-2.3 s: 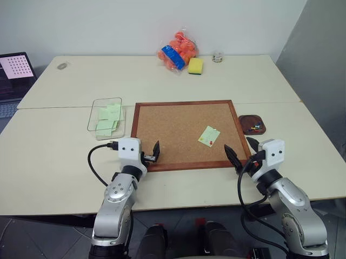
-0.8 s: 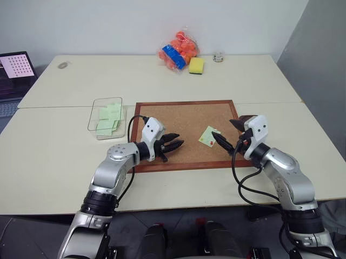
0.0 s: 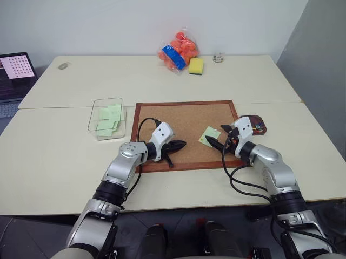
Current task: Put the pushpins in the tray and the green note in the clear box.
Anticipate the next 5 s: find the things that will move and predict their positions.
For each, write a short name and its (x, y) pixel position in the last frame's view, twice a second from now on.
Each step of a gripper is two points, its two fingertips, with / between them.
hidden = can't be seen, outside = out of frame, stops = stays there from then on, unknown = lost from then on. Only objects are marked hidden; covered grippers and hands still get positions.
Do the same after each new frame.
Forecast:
white pushpin: (214, 129) (214, 129) (214, 129) (214, 124) hidden hidden hidden hidden hidden (249, 119) (249, 119)
right gripper: (205, 135)/(220, 126) (208, 133)/(218, 127) (211, 130)/(215, 128) (212, 124)/(214, 122) (228, 115)/(230, 114) (254, 112)/(255, 111) (254, 117)/(259, 116) (243, 115)/(259, 112) (227, 125)/(242, 121) (210, 139)/(220, 134) (207, 143)/(211, 139)

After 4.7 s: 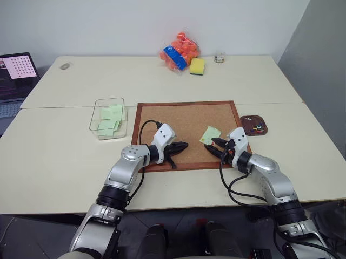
red pushpin: (213, 144) (213, 144) hidden hidden hidden hidden (248, 123) (248, 123) (248, 123) hidden hidden
left gripper: (188, 143)/(189, 144) (188, 143)/(189, 144) (188, 143)/(189, 144) (188, 143)/(189, 144) (188, 143)/(189, 144) (188, 143)/(189, 144) (188, 143)/(189, 144) (188, 143)/(189, 144) (188, 143)/(189, 144) (190, 141)/(193, 144) (196, 137)/(202, 144)
right gripper: (204, 145)/(211, 139) (208, 142)/(210, 140) (221, 121)/(223, 120) (243, 119)/(245, 117) (243, 119)/(253, 116) (216, 127)/(231, 119) (194, 141)/(204, 132) (196, 140)/(201, 135) (201, 130)/(202, 129) (212, 119)/(214, 117) (234, 118)/(236, 117)

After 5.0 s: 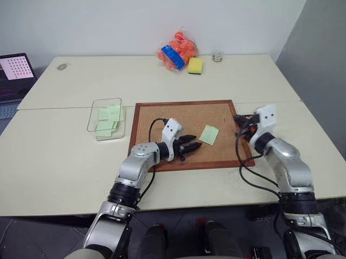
left gripper: (196, 137)/(202, 144) (199, 119)/(211, 137) (198, 119)/(210, 137) (196, 121)/(208, 138) (188, 127)/(201, 142) (196, 129)/(207, 146) (204, 121)/(216, 134) (207, 119)/(220, 132) (212, 125)/(217, 132) (210, 124)/(212, 127) (200, 120)/(201, 121)
right gripper: (234, 118)/(236, 117) (252, 117)/(254, 115) (247, 118)/(261, 112) (236, 116)/(255, 111) (217, 127)/(234, 119) (218, 129)/(236, 122) (220, 126)/(238, 120) (221, 126)/(239, 120) (215, 137)/(231, 126) (213, 144)/(228, 131) (213, 143)/(228, 130)

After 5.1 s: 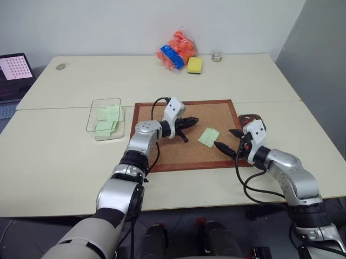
green note: (209, 137) (209, 137) (207, 139) (206, 135) (207, 126) (205, 124) (204, 124) (202, 122) (198, 119) (151, 102) (106, 99)
left gripper: (197, 119)/(199, 120) (192, 124)/(197, 132) (187, 125)/(194, 135) (188, 123)/(195, 133) (191, 122)/(199, 130) (198, 124)/(204, 129) (204, 125)/(205, 126) (202, 123)/(203, 125) (198, 120)/(199, 121) (151, 105)/(152, 106) (105, 103)/(107, 103)
right gripper: (214, 142)/(229, 130) (211, 138)/(223, 130) (209, 137)/(215, 131) (212, 129)/(213, 128) (214, 118)/(216, 117) (211, 116)/(213, 114) (209, 116)/(211, 114) (209, 119)/(214, 114) (211, 126)/(221, 117) (204, 124)/(214, 115) (192, 127)/(202, 115)

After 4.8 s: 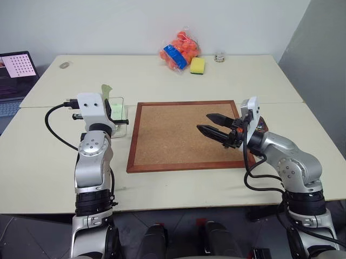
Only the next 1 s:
green note: (106, 94) (106, 106) (107, 112)
left gripper: (105, 99)/(107, 99) (105, 110)/(107, 110) (97, 109)/(112, 107)
right gripper: (196, 126)/(206, 115) (186, 130)/(195, 114) (186, 130)/(196, 114)

